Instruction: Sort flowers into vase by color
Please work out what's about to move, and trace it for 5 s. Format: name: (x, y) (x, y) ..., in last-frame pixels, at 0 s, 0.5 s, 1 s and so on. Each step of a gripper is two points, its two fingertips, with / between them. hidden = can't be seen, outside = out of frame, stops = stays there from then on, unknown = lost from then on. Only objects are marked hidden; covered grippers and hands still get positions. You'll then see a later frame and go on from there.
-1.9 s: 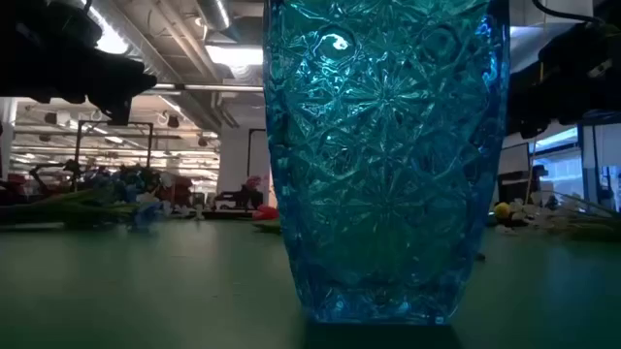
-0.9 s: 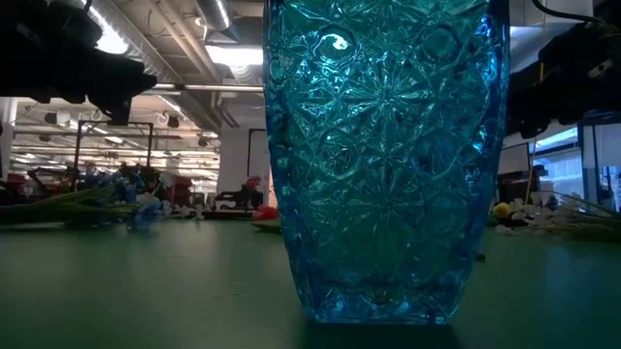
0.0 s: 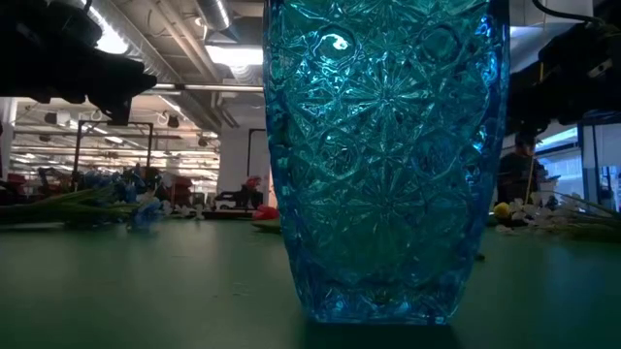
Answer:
red rose: (274, 219) (274, 219) (274, 219) (274, 219) (274, 219) (274, 219) (274, 219) (274, 219) (246, 154) hidden hidden
robot's right gripper: (494, 98)/(494, 98) (487, 97)/(487, 97) (477, 71)/(477, 71) (468, 49)/(468, 49) (425, 73)/(425, 73) (333, 115)/(339, 120) (279, 192)/(304, 195) (287, 224)/(301, 223) (252, 141)/(253, 142) outside outside

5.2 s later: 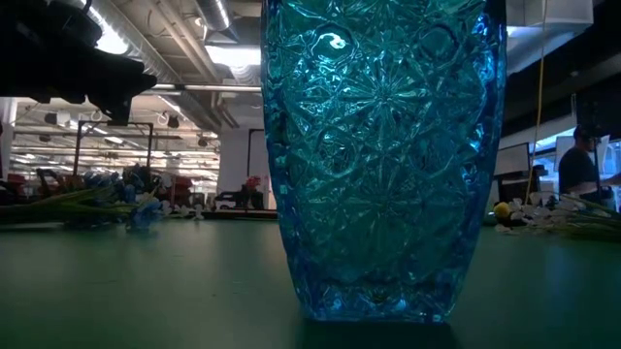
red rose: hidden hidden hidden (365, 118) (350, 128) (347, 136) stops
robot's right gripper: outside outside outside outside outside outside outside (409, 85)/(435, 88) (454, 186)/(484, 188) (463, 214)/(478, 216) (442, 185)/(446, 185)

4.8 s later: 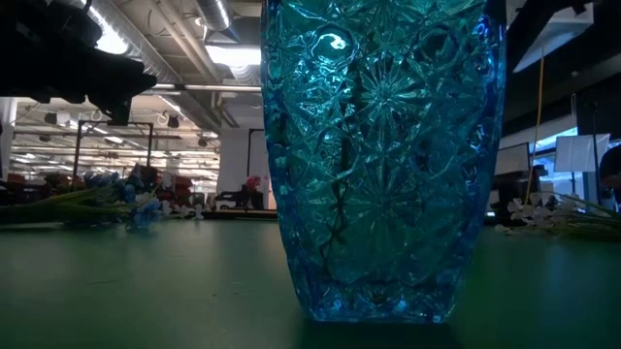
robot's right gripper: (464, 208)/(466, 208) (408, 168)/(410, 169) (441, 177)/(448, 176) (554, 174)/(575, 161) outside outside outside outside outside outside outside

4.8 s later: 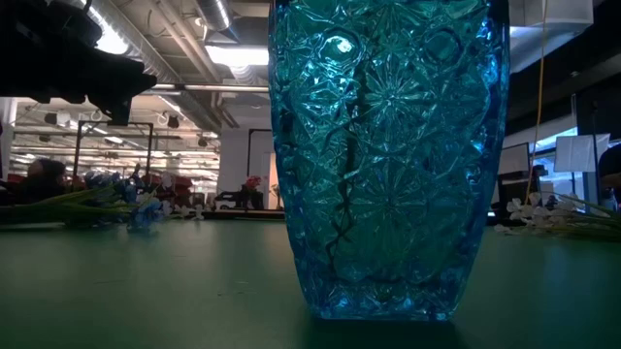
robot's left gripper: (154, 79)/(142, 68) (154, 79)/(142, 68) (154, 79)/(142, 68) (154, 79)/(142, 68) (154, 79)/(142, 68) (154, 79)/(142, 68) (154, 73)/(142, 62) (145, 12)/outside (186, 113)/(190, 103) (41, 151)/(55, 155) (59, 193)/(79, 198)
robot's right gripper: outside outside outside outside outside outside outside (516, 90)/(495, 98) (504, 86)/(477, 88) (548, 120)/(505, 117) (553, 118)/(505, 112)

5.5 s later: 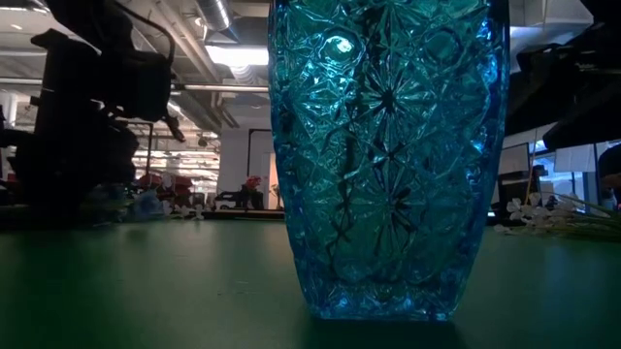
blue flower bunch: (91, 204) (205, 124) hidden hidden hidden hidden hidden hidden hidden hidden hidden
robot's left gripper: (43, 220)/(61, 229) (194, 139)/(195, 138) (306, 77)/(307, 76) (344, 50)/(344, 49) (347, 20)/(348, 18) outside outside (197, 41)/(187, 18) (192, 82)/(185, 65) (159, 184)/(164, 181) (121, 200)/(134, 201)
robot's right gripper: (552, 115)/(505, 112) (524, 81)/(484, 81) (392, 50)/(383, 72) (339, 60)/(341, 85) (326, 42)/(326, 57) outside outside outside outside outside outside

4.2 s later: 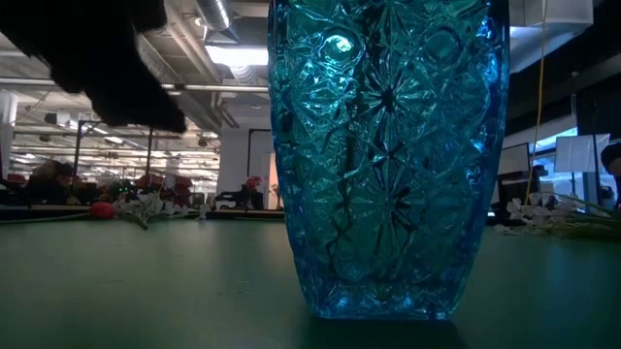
red tulip: (76, 213) (76, 213) (76, 213) (76, 213) (76, 213) (76, 213) (76, 213) (76, 213) (106, 164) (143, 102) (96, 61)
robot's left gripper: (186, 130)/(184, 120) (134, 199)/(142, 199) (134, 188)/(147, 190) (146, 179)/(159, 180) (145, 180)/(158, 180) (118, 190)/(131, 193) (80, 203)/(93, 209) (76, 215)/(87, 222) (76, 218)/(76, 218) (155, 118)/(156, 118) outside

